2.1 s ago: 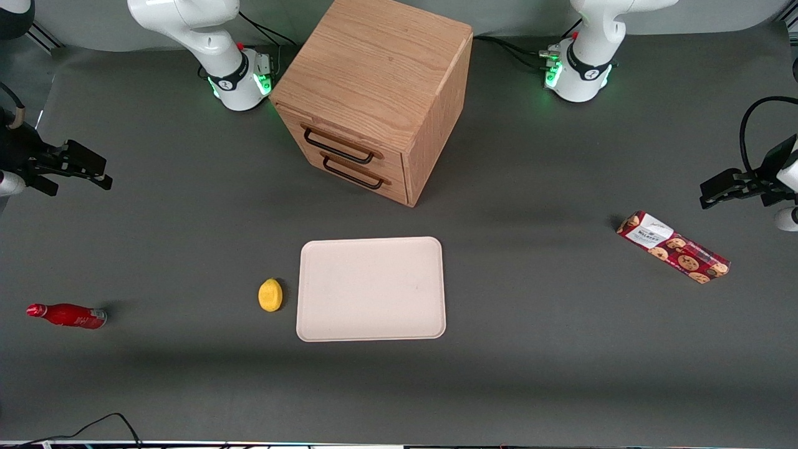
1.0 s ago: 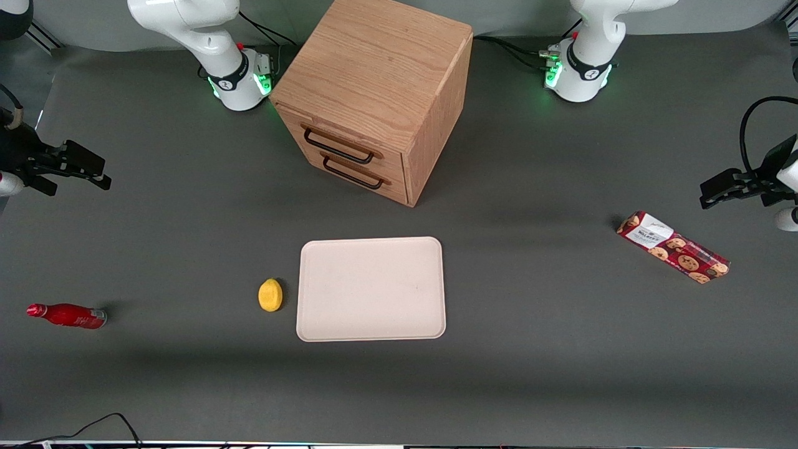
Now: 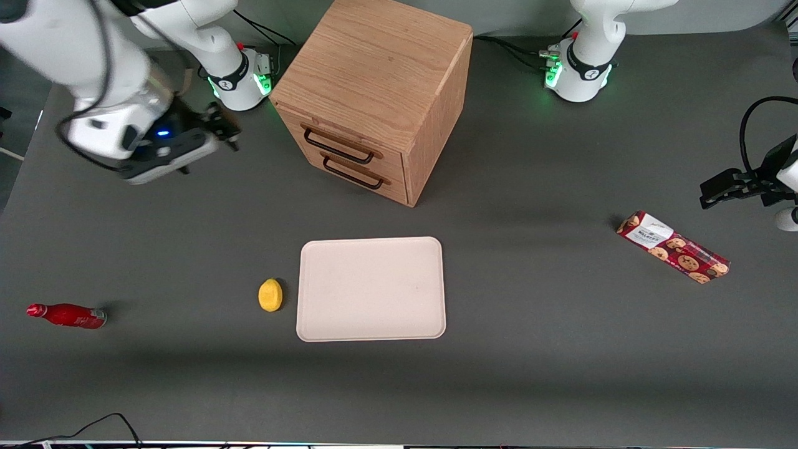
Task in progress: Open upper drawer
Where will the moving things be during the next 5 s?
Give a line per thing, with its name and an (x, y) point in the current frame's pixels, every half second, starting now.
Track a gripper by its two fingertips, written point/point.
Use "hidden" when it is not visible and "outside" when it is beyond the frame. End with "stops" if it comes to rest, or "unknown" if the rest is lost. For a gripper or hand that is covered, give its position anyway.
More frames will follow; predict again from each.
wooden upper drawer with black handle: (363, 104) (363, 104) (363, 104) (363, 104) (363, 104) (363, 104) (363, 104) (363, 104) (363, 104) (359, 110) (355, 118)
gripper: (187, 170)/(233, 148) (251, 157)/(290, 130) (293, 156)/(323, 125) (307, 165)/(333, 134) (313, 173)/(335, 141) (318, 172)/(339, 141) (319, 171)/(339, 140) (320, 175)/(339, 145) (322, 179)/(341, 150) (322, 183)/(342, 153) (317, 195)/(336, 165)

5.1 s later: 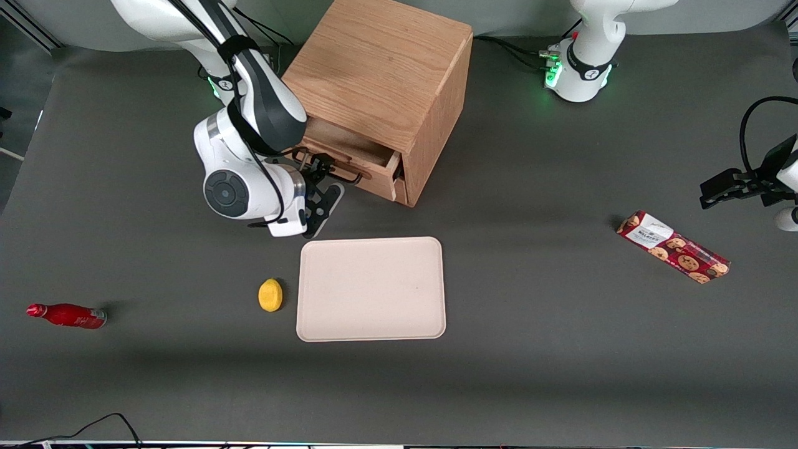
wooden upper drawer with black handle: (354, 120) (345, 135) (340, 146) (332, 161) (326, 170) (322, 178) (319, 184) stops
gripper: (313, 199)/(332, 169) (300, 217)/(319, 185) (296, 231)/(315, 199) (285, 251)/(303, 218) (279, 262)/(297, 229) (272, 270)/(290, 238) (266, 276)/(284, 244) (264, 279)/(282, 246) (256, 291)/(276, 254) (233, 290)/(257, 249) (202, 248)/(239, 216)

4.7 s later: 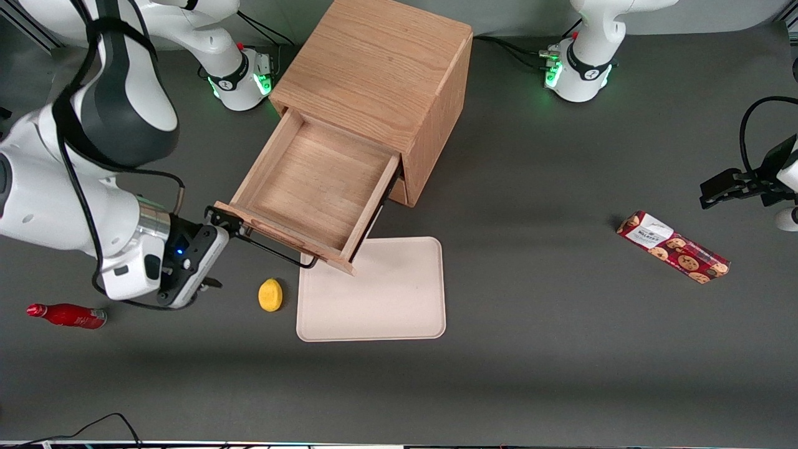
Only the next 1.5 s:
gripper: (221, 282)/(248, 241) (191, 234)/(232, 208) (135, 201)/(183, 187) (92, 190)/(140, 183)

